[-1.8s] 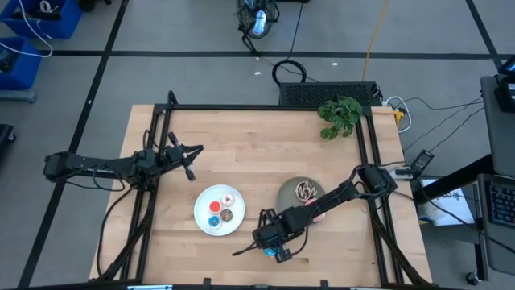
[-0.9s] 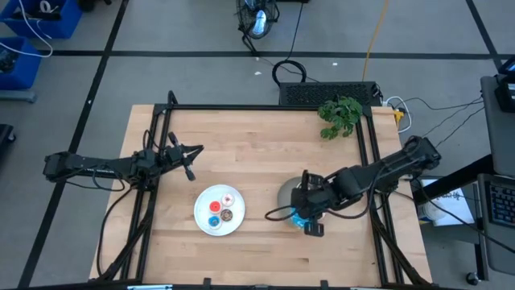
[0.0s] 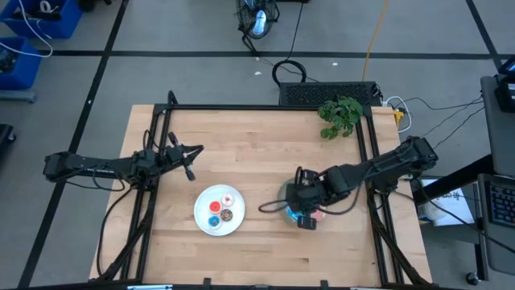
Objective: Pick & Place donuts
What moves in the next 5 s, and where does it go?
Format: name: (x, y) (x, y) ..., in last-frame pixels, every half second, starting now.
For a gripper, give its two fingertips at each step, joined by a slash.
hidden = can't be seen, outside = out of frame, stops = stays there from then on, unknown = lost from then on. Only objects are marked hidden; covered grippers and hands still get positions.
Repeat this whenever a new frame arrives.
blue frosted donut: (297, 209) (291, 201) (291, 205) (289, 207) (289, 207) (288, 204) stops
robot's right gripper: (297, 204)/(297, 203) (288, 196)/(288, 196) (288, 202)/(288, 201) (287, 204)/(287, 200) (286, 205)/(287, 195) (287, 203)/(289, 191) (285, 203)/(286, 188) (283, 194)/(285, 179) (291, 178)/(292, 174) (307, 177)/(307, 177) (324, 172)/(324, 172)

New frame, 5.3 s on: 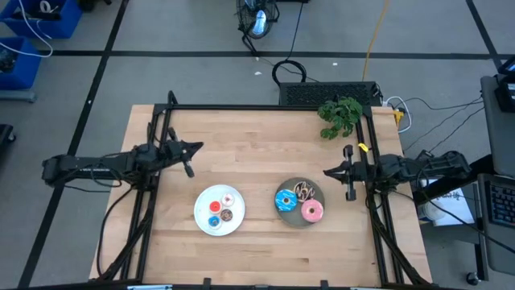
robot's left gripper: (205, 143)/(205, 143) (207, 156)/(207, 156) (198, 166)/(198, 166) (201, 167)/(201, 167) (201, 169)/(201, 169) (202, 164)/(202, 166) stops

